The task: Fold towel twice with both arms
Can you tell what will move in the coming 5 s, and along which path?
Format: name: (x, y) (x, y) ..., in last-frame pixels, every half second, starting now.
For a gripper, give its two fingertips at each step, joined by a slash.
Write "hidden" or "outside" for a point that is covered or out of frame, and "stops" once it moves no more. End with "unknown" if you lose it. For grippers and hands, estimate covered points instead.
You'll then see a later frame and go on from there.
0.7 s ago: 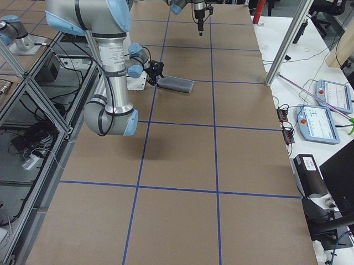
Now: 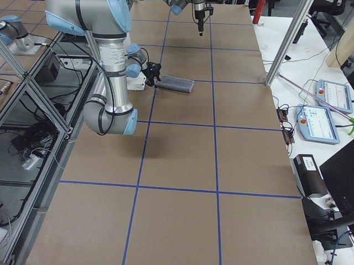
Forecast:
grey and pink towel: (175, 84) (175, 84) (175, 84) (175, 84) (176, 84) (177, 84) (181, 85) (184, 85) (187, 86) (190, 86) (193, 85)
robot's right gripper: (160, 81)/(156, 88) (158, 82)/(155, 87) (157, 83)/(155, 87) (157, 84)/(155, 87) (157, 84)/(156, 85) (161, 83)/(161, 83) (170, 81)/(170, 81) (178, 79)/(178, 79) (186, 79)/(186, 79) (191, 79)/(191, 79) (196, 77)/(196, 77)

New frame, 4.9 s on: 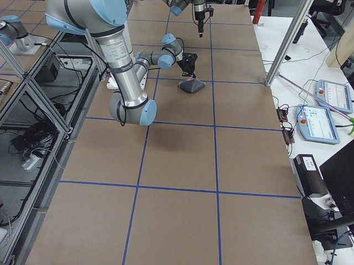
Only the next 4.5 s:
grey and pink towel: (192, 86) (195, 84) (198, 82) (199, 81) hidden hidden hidden (199, 81) stops
robot's left gripper: (202, 33)/(201, 38) (202, 34)/(201, 38) (202, 34)/(201, 38) (202, 34)/(201, 38) (203, 33)/(202, 37) (210, 19)/(208, 24) outside outside outside outside
robot's right gripper: (195, 78)/(195, 78) (201, 77)/(201, 77) (204, 73)/(204, 73) (207, 65)/(204, 71) (214, 68)/(211, 77) (225, 91)/(226, 101) (226, 123)/(232, 137) (216, 147)/(221, 164) (216, 150)/(221, 167) (213, 153)/(217, 170)

